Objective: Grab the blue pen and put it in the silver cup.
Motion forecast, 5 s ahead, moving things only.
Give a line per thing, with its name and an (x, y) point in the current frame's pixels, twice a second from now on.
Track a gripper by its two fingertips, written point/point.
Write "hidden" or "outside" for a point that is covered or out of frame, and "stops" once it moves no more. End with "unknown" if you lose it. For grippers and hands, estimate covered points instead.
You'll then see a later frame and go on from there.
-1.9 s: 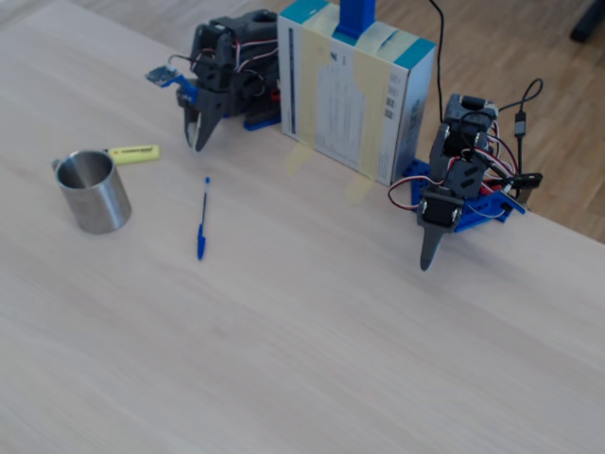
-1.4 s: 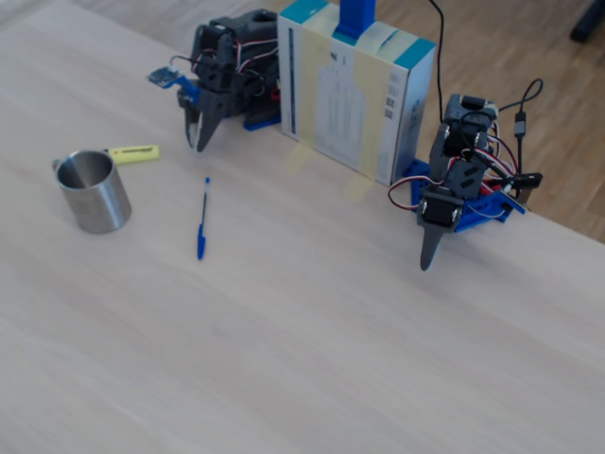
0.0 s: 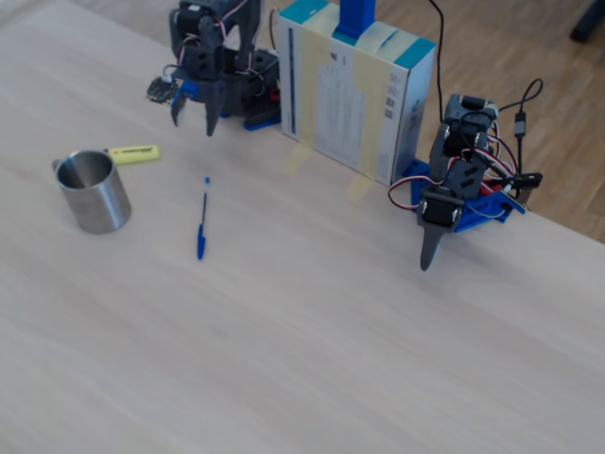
blue ballpoint pen: (203, 219) (203, 219) (203, 219) (203, 219) (203, 219) (203, 219) (203, 219) (203, 219) (203, 219) (207, 219) (216, 219)
gripper: (202, 147)/(194, 135) (201, 163)/(189, 153) (208, 180)/(191, 171) (209, 195)/(191, 186) (214, 211)/(194, 202) (222, 228)/(202, 220) (222, 236)/(203, 228) (224, 237)/(206, 228) (223, 235)/(206, 226) (225, 234)/(209, 225) (225, 232)/(223, 231)

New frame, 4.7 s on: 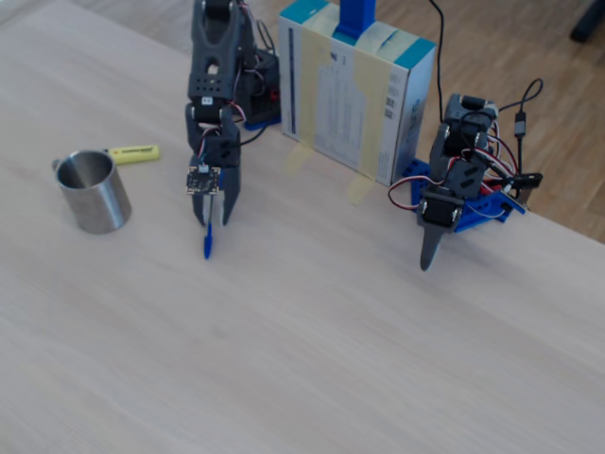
blue ballpoint pen: (209, 219) (221, 219) (221, 219) (225, 209) (224, 199) (224, 182) (215, 158) (199, 129) (163, 76) (132, 51) (112, 45)
gripper: (225, 233)/(217, 228) (225, 232)/(223, 231) (225, 232)/(223, 231) (225, 223)/(224, 222) (225, 213)/(223, 212) (224, 190)/(222, 190) (218, 163)/(216, 163) (198, 125)/(196, 126) (156, 56)/(154, 58) (128, 24)/(126, 26) (106, 16)/(104, 17)

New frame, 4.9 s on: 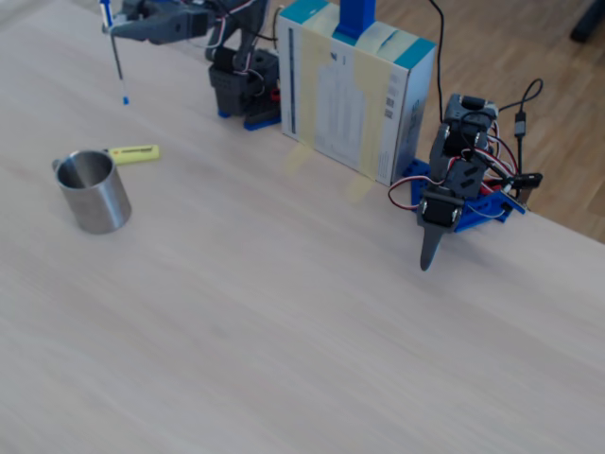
blue ballpoint pen: (114, 45) (101, 43) (89, 53) (77, 90) (67, 103) (65, 116) (73, 128) (84, 140) (92, 148) (96, 152) (96, 152)
gripper: (107, 19)/(105, 21) (89, 19)/(87, 21) (78, 34)/(77, 36) (66, 82)/(65, 83) (57, 95)/(55, 96) (53, 110)/(52, 111) (59, 121)/(58, 122) (74, 139)/(73, 140) (81, 146)/(80, 147) (87, 151)/(86, 152) (87, 151)/(87, 152)

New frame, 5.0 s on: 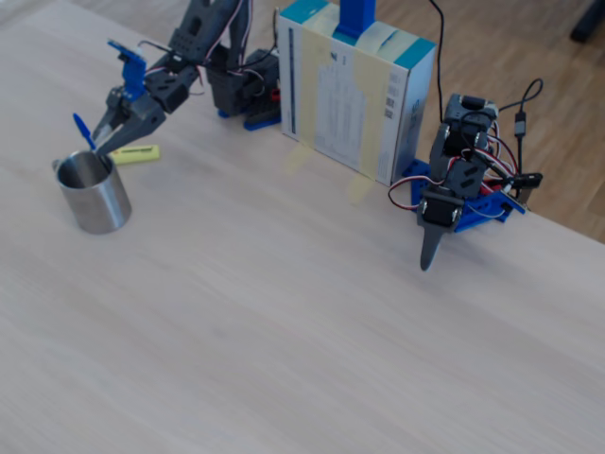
blue ballpoint pen: (96, 152) (96, 152) (100, 156) (102, 156) (102, 157) (101, 171) (98, 193) stops
gripper: (87, 151)/(87, 152) (87, 151)/(87, 152) (90, 154)/(90, 154) (94, 157)/(94, 157) (94, 157)/(94, 157) (94, 157)/(93, 158) (89, 144)/(81, 149) (88, 138)/(77, 145) (96, 143)/(85, 152) (104, 131)/(95, 142) (117, 125)/(113, 134)

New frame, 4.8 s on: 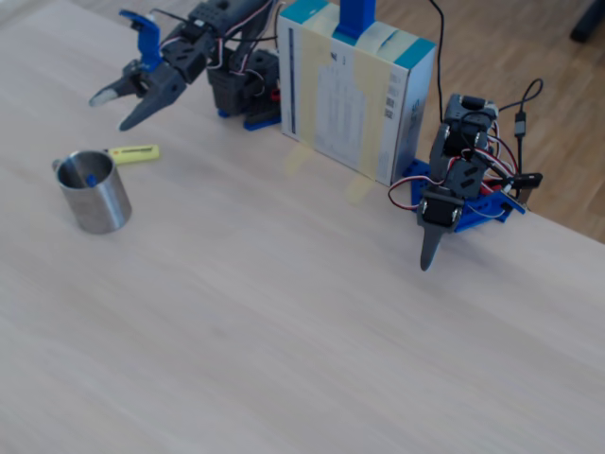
gripper: (111, 125)/(104, 136) (128, 131)/(124, 138) (133, 138)/(131, 143) (144, 146)/(142, 149) (161, 154)/(160, 151) (177, 157)/(176, 150) (188, 156)/(187, 145) (185, 154)/(184, 151) stops

